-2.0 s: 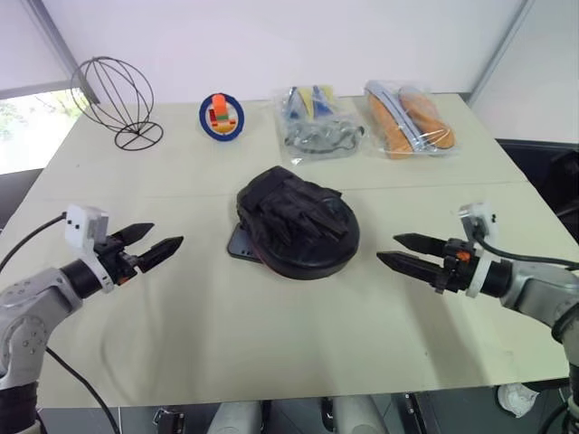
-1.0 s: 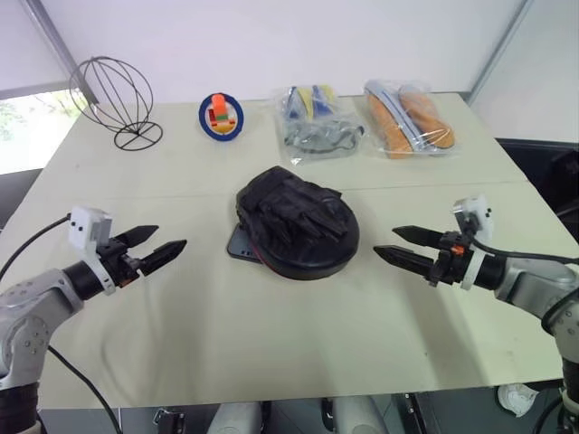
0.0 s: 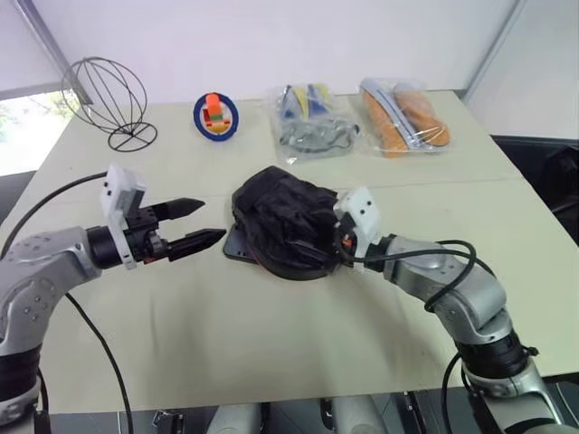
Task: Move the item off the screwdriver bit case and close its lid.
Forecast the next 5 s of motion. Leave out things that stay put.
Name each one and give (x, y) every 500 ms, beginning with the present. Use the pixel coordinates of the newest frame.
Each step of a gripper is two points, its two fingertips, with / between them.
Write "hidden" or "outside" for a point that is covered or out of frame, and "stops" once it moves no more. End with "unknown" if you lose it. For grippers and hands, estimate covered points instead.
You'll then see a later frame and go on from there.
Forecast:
black and red boxing pad: (297, 223) (303, 190) (346, 128) (432, 142) (465, 154) (483, 171) (481, 185) (473, 190) stops
left gripper: (205, 203)/(227, 231) (200, 199)/(224, 224) (201, 194)/(226, 217) (229, 191)/(252, 215) (239, 203)/(261, 230) (241, 206)/(264, 233) (230, 201)/(252, 226) (210, 190)/(231, 213) (225, 173)/(244, 198) (246, 168)/(263, 192) (231, 188)/(246, 218)
right gripper: (303, 213)/(295, 237) (318, 177)/(311, 194) (367, 123)/(362, 134) (438, 137)/(433, 147) (467, 150)/(462, 159) (478, 159)/(470, 172) (467, 136)/(446, 164) (444, 108)/(413, 137) (356, 165)/(330, 187) (348, 176)/(320, 195) (329, 185)/(307, 206)

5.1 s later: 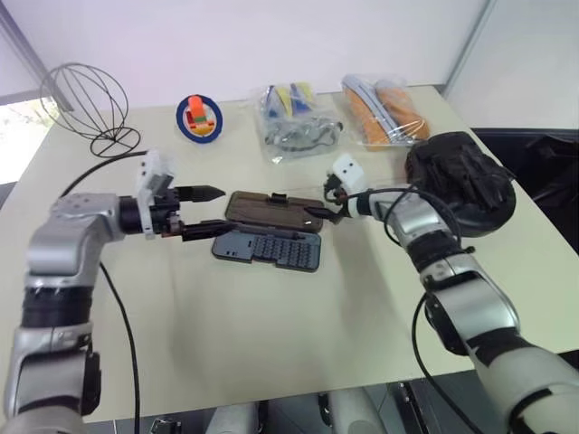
screwdriver bit case with tinted lid: (271, 231) (263, 237) (267, 240) (291, 262) (299, 274) stops
left gripper: (226, 193)/(241, 224) (202, 194)/(227, 224) (199, 197)/(226, 224) (214, 206)/(238, 234) (221, 211)/(244, 239) (221, 209)/(244, 237) (215, 201)/(238, 229) (231, 231)/(246, 252) (263, 289)/(261, 293) (267, 297)/(264, 300) (269, 299)/(266, 302)
right gripper: (324, 187)/(303, 209) (316, 204)/(306, 214) (312, 212)/(309, 219) (322, 222)/(324, 226) (322, 224)/(325, 233) (318, 207)/(321, 237) (329, 186)/(321, 219) (336, 184)/(323, 216) (343, 193)/(328, 222) (328, 200)/(320, 227) (318, 225)/(318, 236)

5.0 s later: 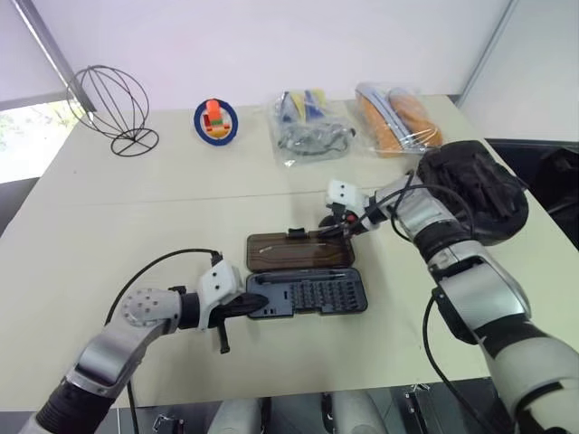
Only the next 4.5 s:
screwdriver bit case with tinted lid: (304, 274) (298, 273) (301, 261) (299, 255) (298, 254) (301, 257) (301, 275) stops
left gripper: (269, 299)/(266, 302) (271, 298)/(268, 301) (264, 288)/(261, 291) (228, 199)/(226, 203) (250, 213)/(248, 217) (260, 229)/(257, 232) (273, 258)/(271, 261) (278, 195)/(276, 198) (301, 241)/(299, 244) (294, 253)/(291, 256)
right gripper: (318, 225)/(318, 236) (313, 229)/(314, 236) (318, 216)/(320, 220) (318, 210)/(321, 214) (317, 205)/(319, 216) (328, 178)/(323, 215) (347, 157)/(341, 175) (295, 279)/(292, 298) (297, 314)/(298, 318) (289, 293)/(290, 297)

